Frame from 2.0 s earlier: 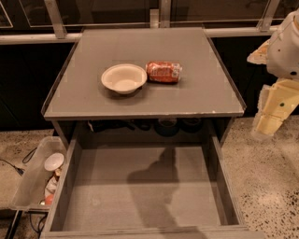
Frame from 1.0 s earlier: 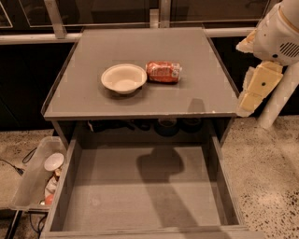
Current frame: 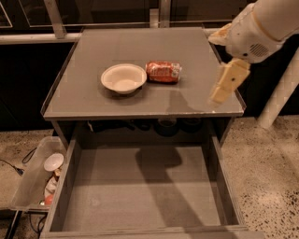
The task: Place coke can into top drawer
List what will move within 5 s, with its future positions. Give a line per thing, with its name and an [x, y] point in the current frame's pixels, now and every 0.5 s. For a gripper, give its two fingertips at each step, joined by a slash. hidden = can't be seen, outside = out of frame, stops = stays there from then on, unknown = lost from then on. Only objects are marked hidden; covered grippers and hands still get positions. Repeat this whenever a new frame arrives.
robot gripper: [213, 105]/[209, 39] [192, 100]/[194, 39] [179, 95]/[185, 40] [176, 88]/[182, 38] [174, 84]/[182, 39] [170, 85]/[179, 44] [165, 86]/[173, 47] [161, 91]/[168, 54] [159, 92]/[165, 59] [159, 88]/[162, 65] [160, 86]/[162, 66]

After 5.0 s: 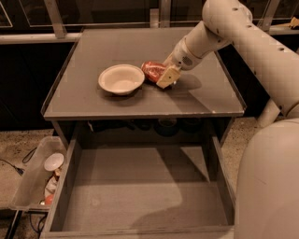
red coke can: [159, 75] [158, 68] [165, 60] [177, 56] [194, 63] [200, 96] [201, 111] [195, 114] [184, 122] [181, 133] [179, 147]
robot gripper: [160, 86]/[162, 66] [160, 80]/[162, 59] [168, 73]/[169, 48] [181, 72]/[181, 42] [198, 82]/[196, 47] [202, 115]/[200, 79] [202, 130]/[201, 94] [197, 133]/[195, 97] [185, 140]/[184, 105] [181, 151]/[180, 117] [178, 164]/[179, 132]

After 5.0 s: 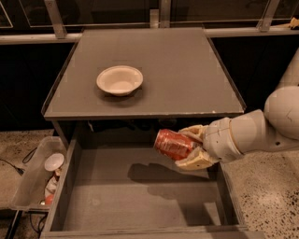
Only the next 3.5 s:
red coke can: [179, 147] [175, 158] [171, 163] [169, 165] [166, 171] [164, 174] [164, 174] [163, 176]
robot gripper: [178, 164]/[179, 132] [173, 174]/[174, 144] [169, 178]/[171, 150] [168, 180]/[170, 152] [164, 185]/[169, 159] [161, 188]/[167, 162] stops

